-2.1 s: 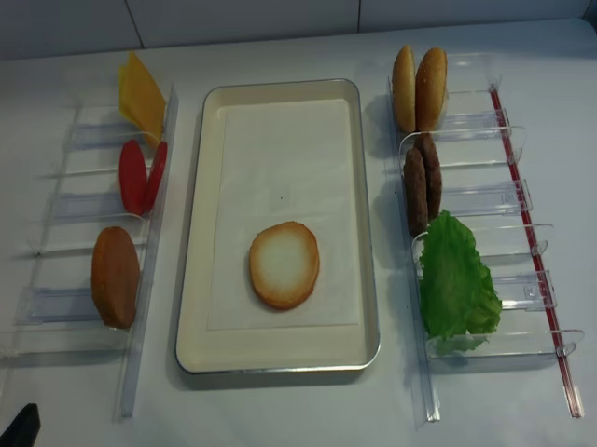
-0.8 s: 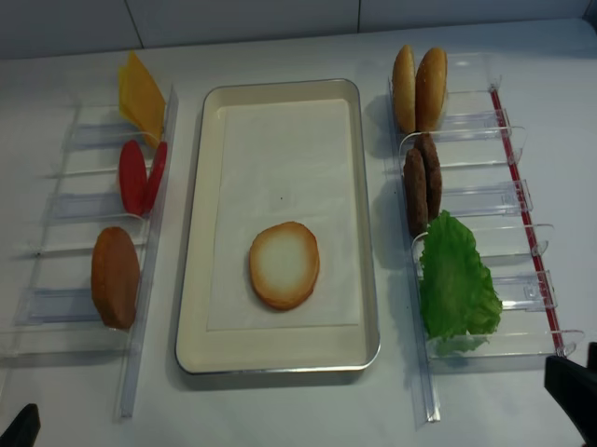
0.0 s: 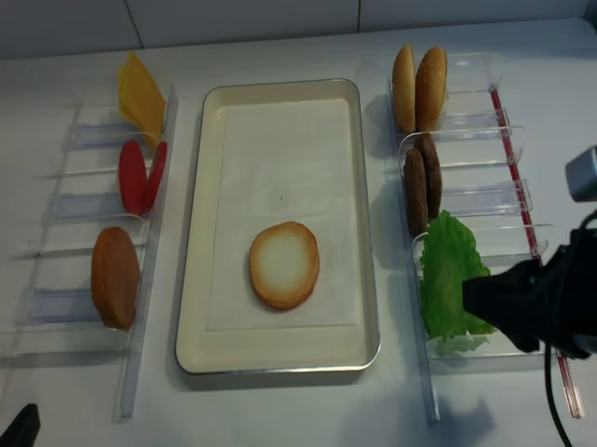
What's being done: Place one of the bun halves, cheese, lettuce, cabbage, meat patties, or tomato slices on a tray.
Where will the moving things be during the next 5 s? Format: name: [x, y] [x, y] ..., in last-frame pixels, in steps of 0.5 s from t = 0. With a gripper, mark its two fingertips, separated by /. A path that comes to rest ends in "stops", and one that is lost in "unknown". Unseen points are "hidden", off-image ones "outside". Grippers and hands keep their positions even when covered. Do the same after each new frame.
green lettuce leaf: [454, 276] [454, 274] [453, 241] [452, 207] [436, 187] [369, 211] [268, 239] [239, 257] [255, 265] [271, 261] [280, 258]
right gripper: [464, 294]/[499, 294] [445, 272]/[474, 277] [451, 230]/[471, 234] [457, 187]/[468, 191] [443, 160]/[448, 164] [367, 182]/[372, 185] [247, 206]/[252, 209] [202, 227]/[208, 231] [218, 236]/[223, 239] [241, 236]/[246, 239] [249, 245]/[273, 256]

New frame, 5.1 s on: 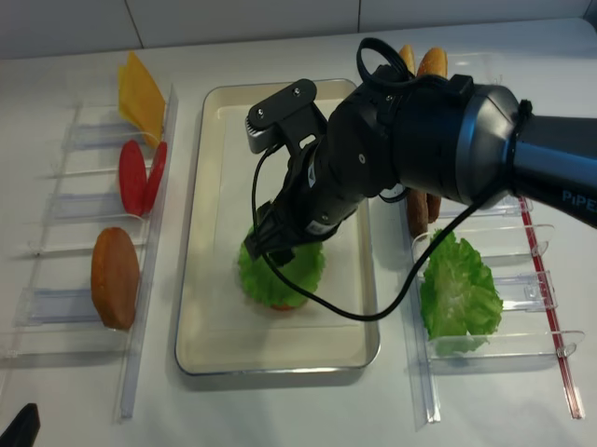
right gripper: [250, 247]/[278, 260] [264, 227]/[292, 242] [342, 184]/[374, 200] [443, 154]/[479, 175] [527, 208]/[562, 242] [569, 277]/[580, 320] outside outside outside outside outside

